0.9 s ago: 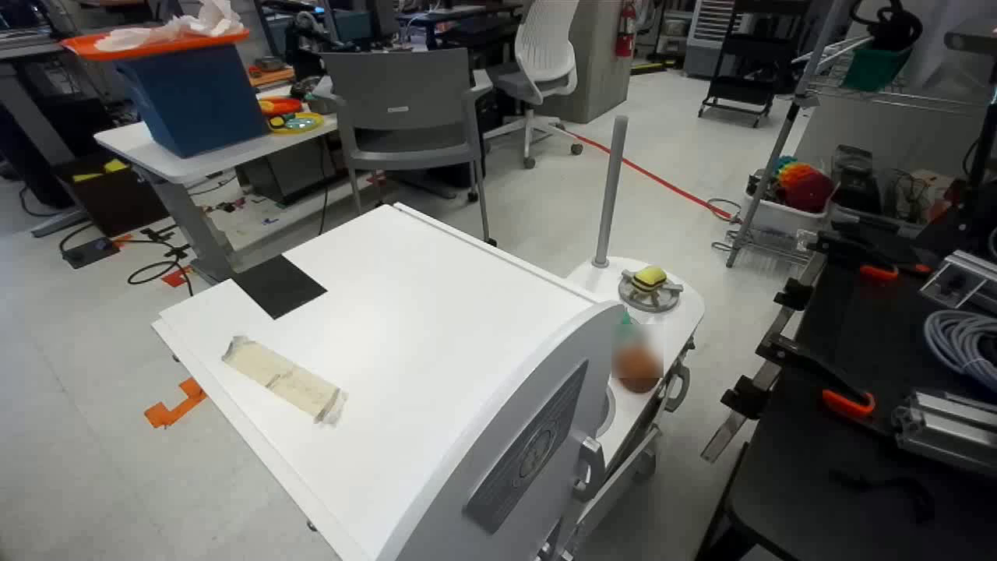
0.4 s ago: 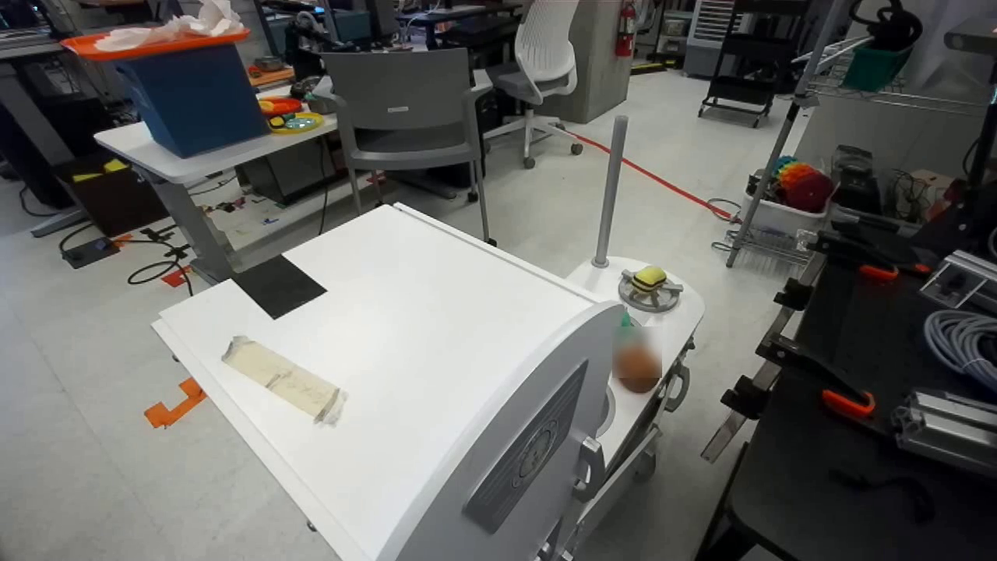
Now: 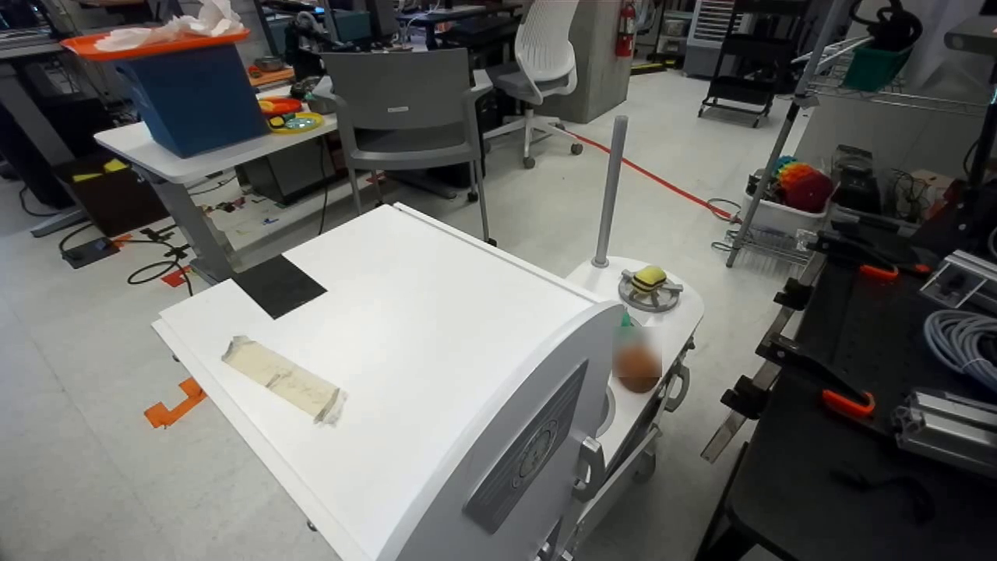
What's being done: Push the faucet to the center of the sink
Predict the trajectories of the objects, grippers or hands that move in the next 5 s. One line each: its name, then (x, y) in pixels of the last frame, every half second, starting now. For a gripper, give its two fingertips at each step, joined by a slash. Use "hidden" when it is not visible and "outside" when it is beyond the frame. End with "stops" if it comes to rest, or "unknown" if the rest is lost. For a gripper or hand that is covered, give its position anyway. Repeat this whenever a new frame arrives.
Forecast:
gripper: outside/(991, 12) (842, 78)/(819, 117) (710, 177)/(682, 205) (630, 222)/(604, 251) (591, 257)/(570, 290) (578, 274)/(571, 312) (547, 289)/(546, 329) (535, 303)/(541, 344) (553, 323)/(566, 365) (563, 342)/(577, 386) (587, 366)/(605, 411)

